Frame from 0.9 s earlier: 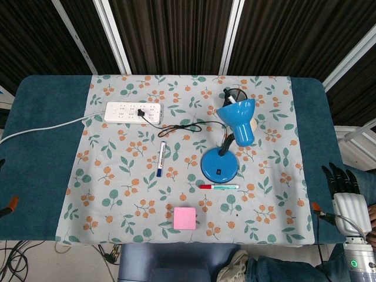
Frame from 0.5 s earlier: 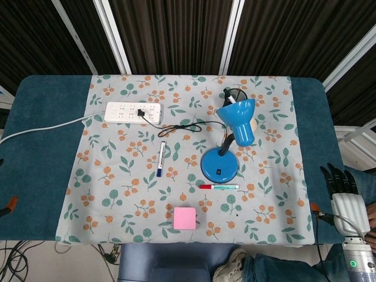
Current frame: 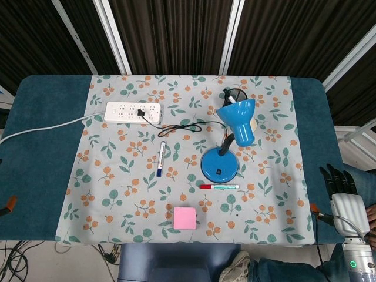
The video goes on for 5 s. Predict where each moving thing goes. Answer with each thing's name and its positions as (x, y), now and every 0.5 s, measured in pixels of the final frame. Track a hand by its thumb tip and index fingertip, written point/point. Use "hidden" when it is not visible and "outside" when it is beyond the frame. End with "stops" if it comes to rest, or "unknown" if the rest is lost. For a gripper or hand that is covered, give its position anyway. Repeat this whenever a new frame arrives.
right robot hand: (312, 204)/(320, 167) (296, 209)/(297, 173) (265, 202)/(257, 172) (240, 197)/(229, 171) (233, 195)/(222, 171) (229, 195)/(217, 171) (229, 195)/(217, 171) (231, 196)/(217, 170) (244, 190)/(235, 161) (280, 195)/(277, 162) (304, 200)/(304, 164)

